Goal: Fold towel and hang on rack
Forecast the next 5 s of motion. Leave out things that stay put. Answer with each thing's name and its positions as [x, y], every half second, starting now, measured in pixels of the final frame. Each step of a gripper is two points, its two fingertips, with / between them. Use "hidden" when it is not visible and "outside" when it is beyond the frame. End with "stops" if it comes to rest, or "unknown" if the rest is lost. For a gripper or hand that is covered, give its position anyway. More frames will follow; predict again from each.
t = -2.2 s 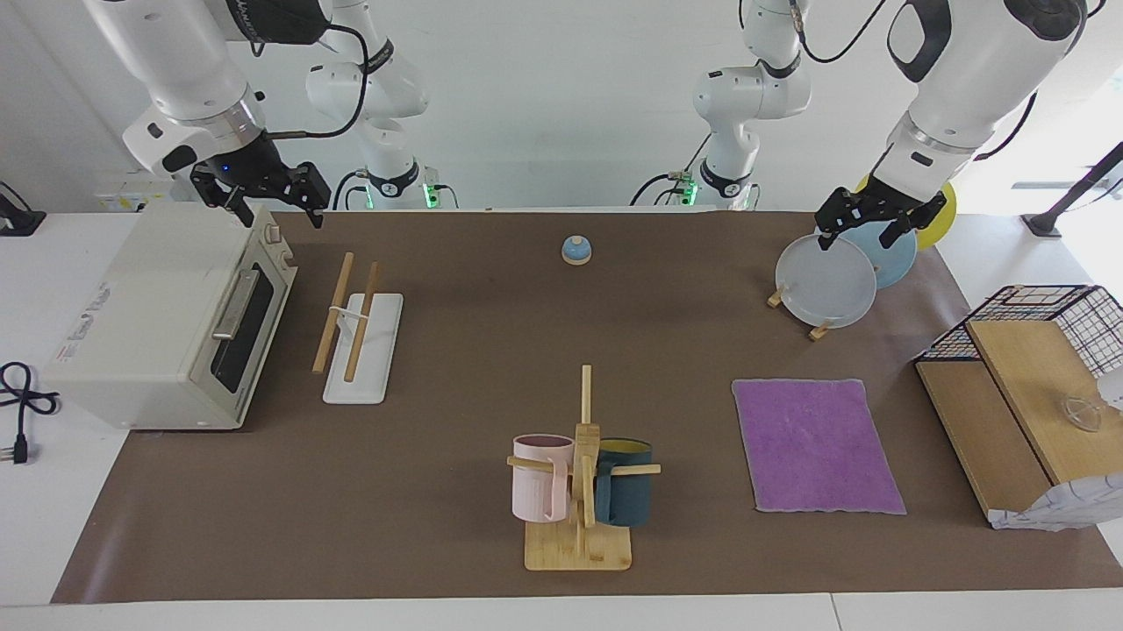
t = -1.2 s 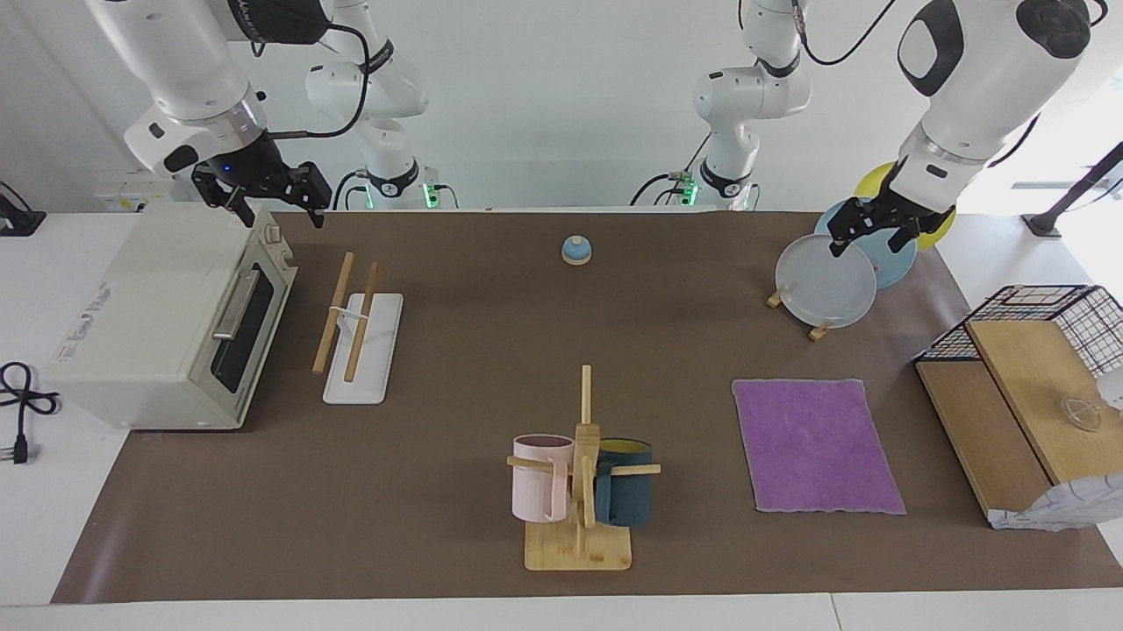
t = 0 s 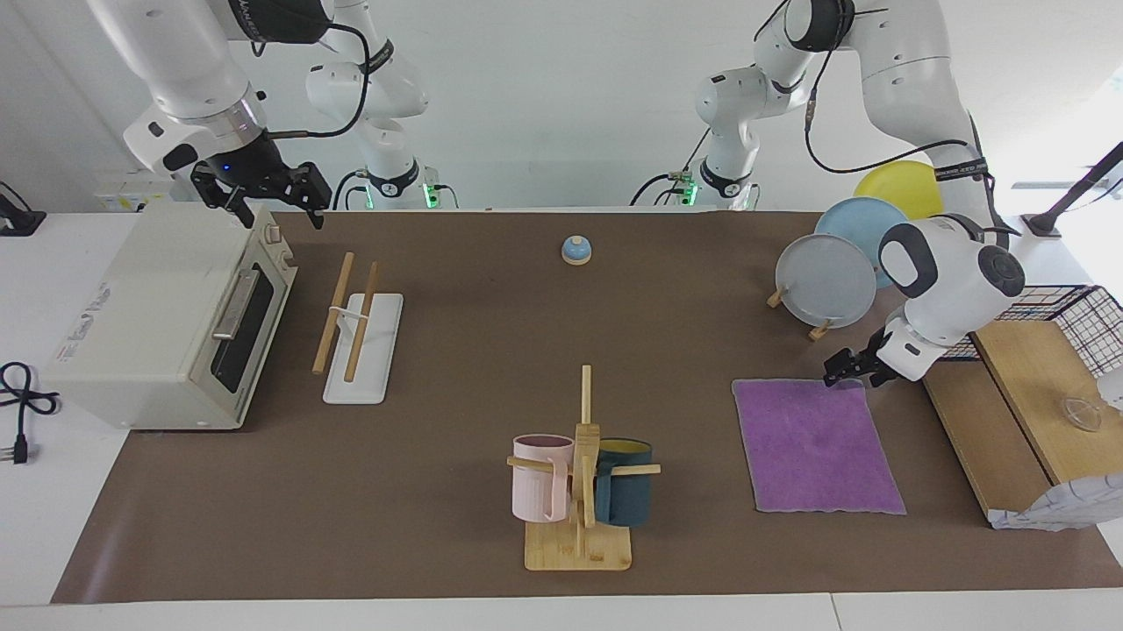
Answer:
purple and grey towel: [816, 445] [816, 445] [816, 445] [816, 445] [816, 445] [816, 445] [814, 445] [797, 447] [746, 437] stops
robot's left gripper: [831, 384]/[874, 384] [841, 392]/[883, 392] [842, 395]/[874, 395] [853, 397]/[864, 397] [853, 398]/[854, 398] [853, 400]/[853, 400] [851, 399]/[851, 399] [811, 385]/[812, 386] [716, 374]/[721, 376] [732, 360]/[774, 375] [768, 374]/[815, 385]

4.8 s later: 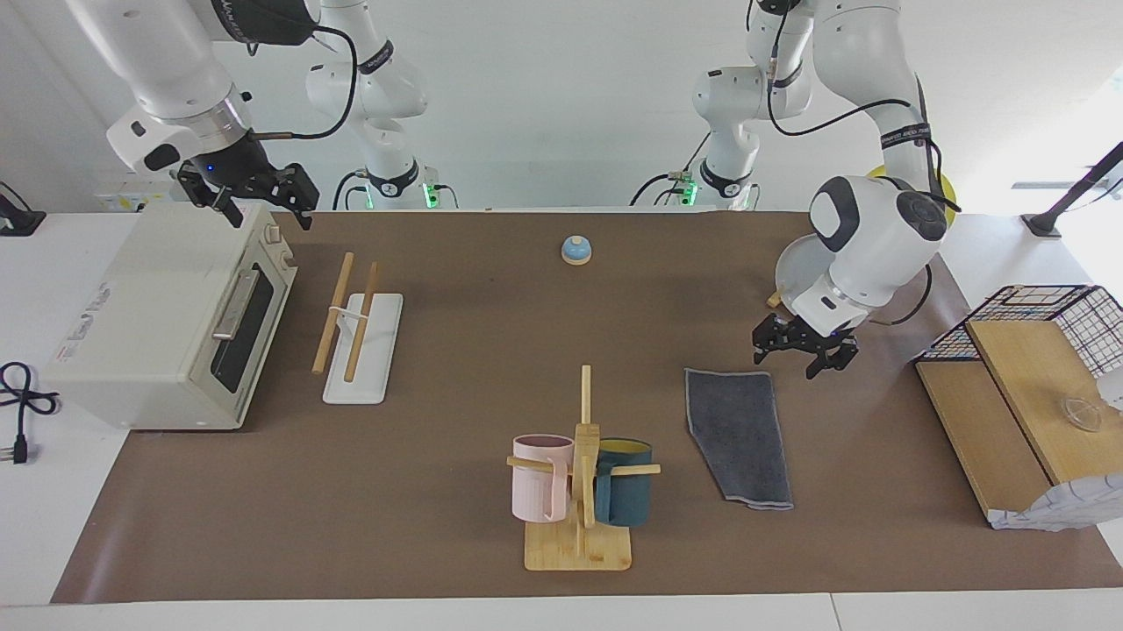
purple and grey towel: [739, 436] [739, 436] [739, 436] [739, 436] [737, 436] [739, 438] [751, 440] [734, 396] [698, 348] [635, 302] [592, 298]
robot's left gripper: [759, 363]/[808, 376] [764, 400]/[805, 408] [759, 406]/[798, 414] [747, 406]/[784, 414] [745, 409]/[758, 412] [753, 411]/[755, 411] [765, 409]/[767, 409] [748, 379]/[750, 378] [723, 328]/[722, 326] [656, 285]/[654, 282] [616, 278]/[614, 275]
robot's right gripper: [241, 223]/[305, 225] [241, 223]/[305, 225] [241, 223]/[305, 225] [241, 223]/[305, 225] [241, 223]/[305, 225] [241, 223]/[305, 225] [241, 223]/[305, 225] [265, 227]/[328, 223] [370, 235]/[414, 237] [519, 229]/[535, 250] [558, 222]/[558, 253]

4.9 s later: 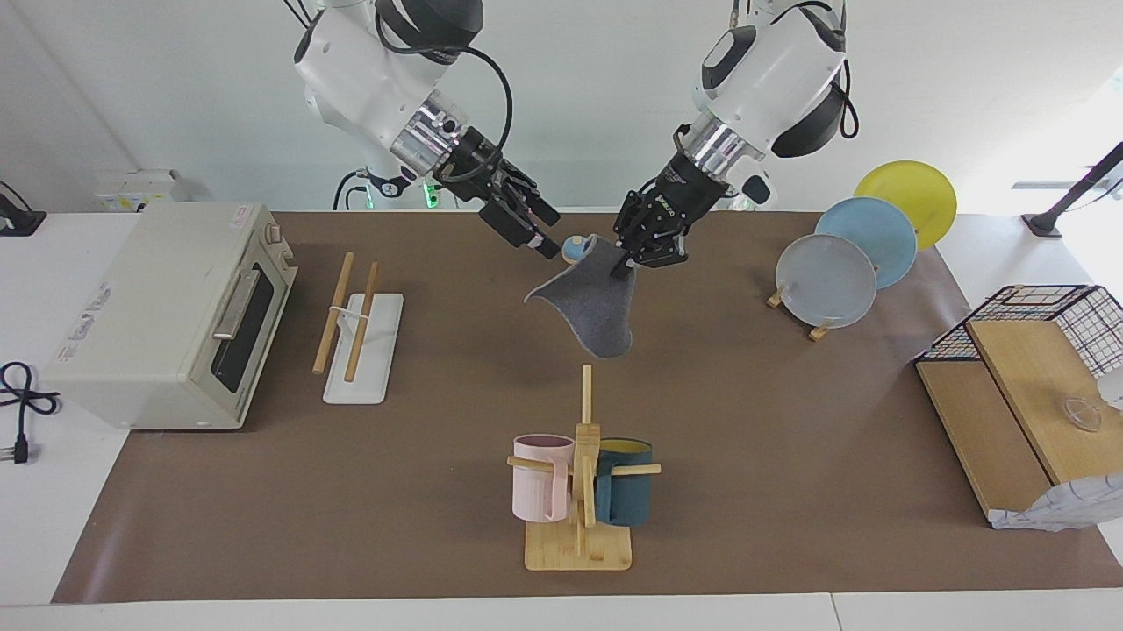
purple and grey towel: [591, 296] [595, 303] [594, 302] [597, 306] [582, 309] [523, 323] [442, 345] [397, 340] [360, 332] [342, 324] [338, 324]
robot's left gripper: [616, 278]/[614, 275] [611, 276]/[609, 273] [611, 275]/[609, 272] [615, 277]/[613, 274] [621, 288]/[599, 254] [675, 305]/[659, 267] [765, 302]/[770, 274] [814, 295]/[843, 277] [842, 258]/[893, 249] [820, 235]/[876, 230] [824, 246]/[880, 242]
robot's right gripper: [556, 223]/[556, 252] [580, 249]/[581, 282] [602, 262]/[604, 281] [603, 275]/[603, 276] [603, 276]/[604, 276] [533, 294]/[534, 294] [439, 312]/[441, 312] [378, 312]/[380, 312] [331, 306]/[333, 305] [294, 294]/[296, 293] [294, 294]/[300, 292]

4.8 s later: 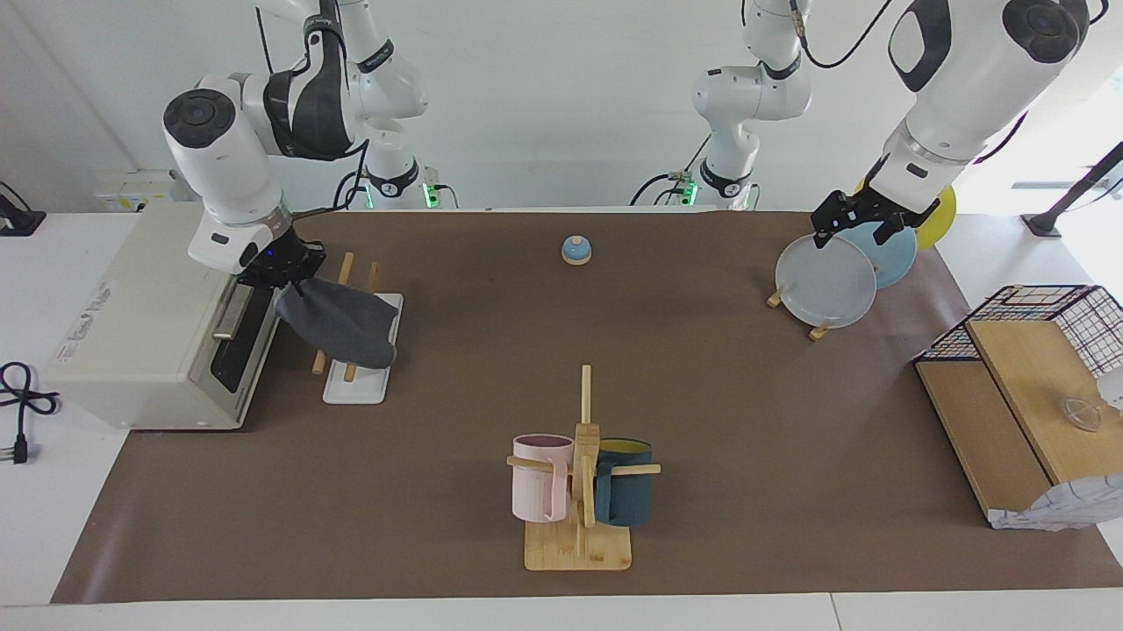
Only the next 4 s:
robot's right gripper: [295, 293]/[297, 293] [283, 296]/[308, 288] [253, 279]/[313, 262] [250, 236]/[315, 227] [253, 223]/[317, 218] [243, 233]/[307, 230] [241, 234]/[305, 231] stops

